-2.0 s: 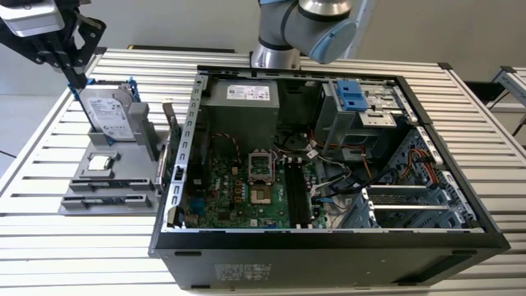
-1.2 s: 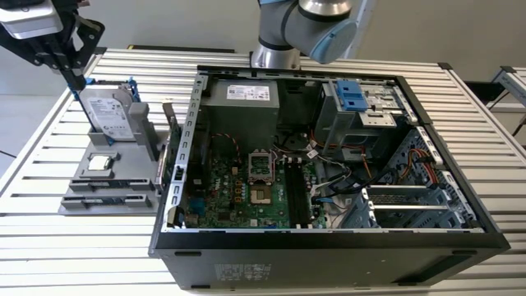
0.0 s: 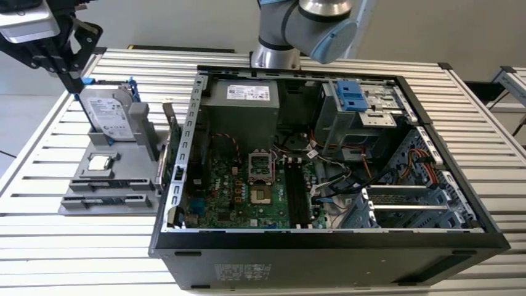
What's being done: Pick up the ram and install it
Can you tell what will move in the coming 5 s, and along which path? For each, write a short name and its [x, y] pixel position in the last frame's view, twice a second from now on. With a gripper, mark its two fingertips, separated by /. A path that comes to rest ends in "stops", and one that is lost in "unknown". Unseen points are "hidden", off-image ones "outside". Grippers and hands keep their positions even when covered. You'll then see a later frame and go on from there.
gripper: [78, 89]/[78, 89] [76, 91]/[76, 91] [75, 92]/[75, 92] [74, 95]/[74, 95] [72, 97]/[72, 97] [70, 100]/[70, 100] [68, 103]/[68, 103] [66, 105]/[66, 105] [65, 108]/[65, 108] [63, 110]/[63, 110] [62, 112]/[62, 112]

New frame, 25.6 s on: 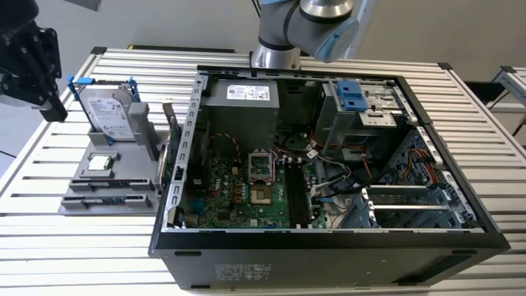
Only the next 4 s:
gripper: [59, 118]/[59, 118] [59, 118]/[59, 118] [59, 117]/[59, 117] [60, 117]/[60, 117] [60, 117]/[60, 117] [60, 117]/[60, 117] [60, 117]/[60, 117] [67, 89]/[43, 134] [67, 89]/[43, 134]

